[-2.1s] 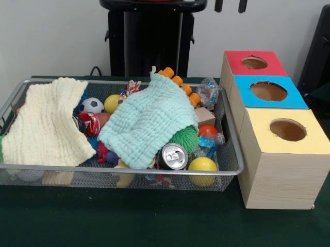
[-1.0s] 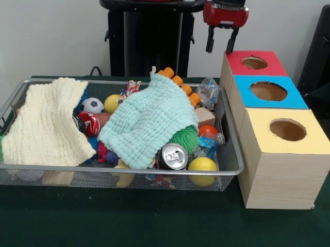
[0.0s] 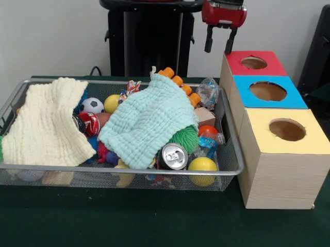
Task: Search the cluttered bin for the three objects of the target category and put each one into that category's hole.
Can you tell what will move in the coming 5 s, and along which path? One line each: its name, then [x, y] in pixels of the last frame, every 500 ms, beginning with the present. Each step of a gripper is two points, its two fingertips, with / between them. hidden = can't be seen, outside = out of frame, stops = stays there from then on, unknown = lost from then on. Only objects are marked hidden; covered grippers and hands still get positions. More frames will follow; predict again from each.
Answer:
gripper: [223, 53]/[209, 52] [219, 52]/[204, 51] [210, 53]/[195, 51] [206, 52]/[192, 51] [205, 51]/[191, 49] [207, 53]/[192, 50] [210, 49]/[194, 47] [209, 45]/[193, 42] [208, 49]/[192, 46] [207, 62]/[191, 58] [205, 71]/[189, 67]

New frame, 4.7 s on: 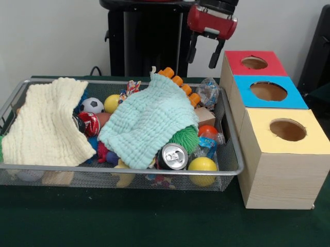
gripper: [207, 67]/[191, 63] [206, 72]/[190, 68] [206, 73]/[190, 68] [206, 74]/[189, 70] [202, 71]/[185, 68] [213, 68]/[195, 66] [240, 66]/[222, 64] [243, 69]/[226, 68] [238, 70]/[221, 69] [227, 64]/[209, 61] [215, 65]/[199, 62]

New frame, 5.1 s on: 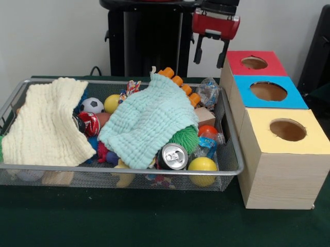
gripper: [214, 67]/[198, 63] [209, 71]/[193, 68] [206, 71]/[190, 68] [200, 74]/[184, 70] [202, 77]/[185, 75] [214, 78]/[197, 77] [221, 80]/[204, 78] [220, 84]/[203, 83] [218, 86]/[202, 85] [217, 89]/[201, 87] [217, 90]/[201, 88]

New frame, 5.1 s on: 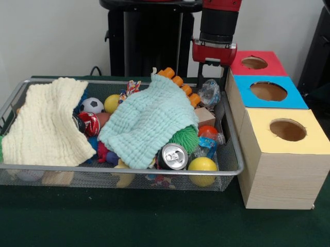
crumpled clear plastic bottle: [209, 94] [209, 95] [209, 95] [211, 90] [213, 79] [214, 69] [221, 58] [233, 52] [242, 51] [247, 56] [247, 63]
gripper: [216, 90]/[201, 88] [210, 90]/[205, 89] [210, 89]/[205, 89] [212, 83]/[207, 82] [214, 71]/[209, 70] [215, 60]/[210, 59] [223, 49]/[218, 48] [234, 42]/[229, 42] [244, 40]/[238, 39] [247, 47]/[242, 46] [247, 55]/[242, 54]

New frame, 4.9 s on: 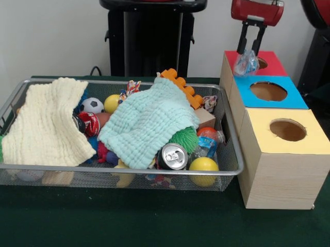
crumpled clear plastic bottle: [246, 63] [250, 61] [256, 57] [256, 59] [254, 61] [257, 62] [267, 64] [272, 68] [268, 73] [266, 74] [267, 78]
gripper: [247, 54]/[242, 53] [252, 51]/[247, 50] [258, 47]/[252, 46] [257, 49]/[252, 48] [255, 53]/[250, 51] [258, 53]/[252, 52] [269, 54]/[263, 52] [273, 58]/[268, 56] [270, 63]/[264, 61] [268, 65]/[263, 63] [270, 69]/[264, 67]

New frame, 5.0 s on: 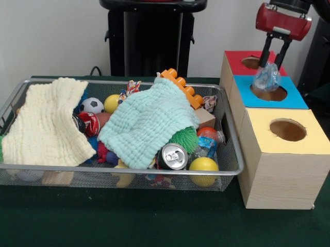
crumpled clear plastic bottle: [267, 78] [272, 84] [275, 88] [276, 89] [275, 88] [275, 86] [275, 84] [275, 85] [277, 87] [268, 90] [266, 93]
gripper: [269, 67]/[263, 66] [272, 74]/[267, 73] [278, 77]/[272, 75] [278, 77]/[272, 75] [278, 77]/[272, 75] [277, 75]/[271, 74] [277, 72]/[272, 71] [277, 72]/[271, 71] [280, 75]/[274, 74] [269, 81]/[264, 79] [264, 85]/[259, 83]

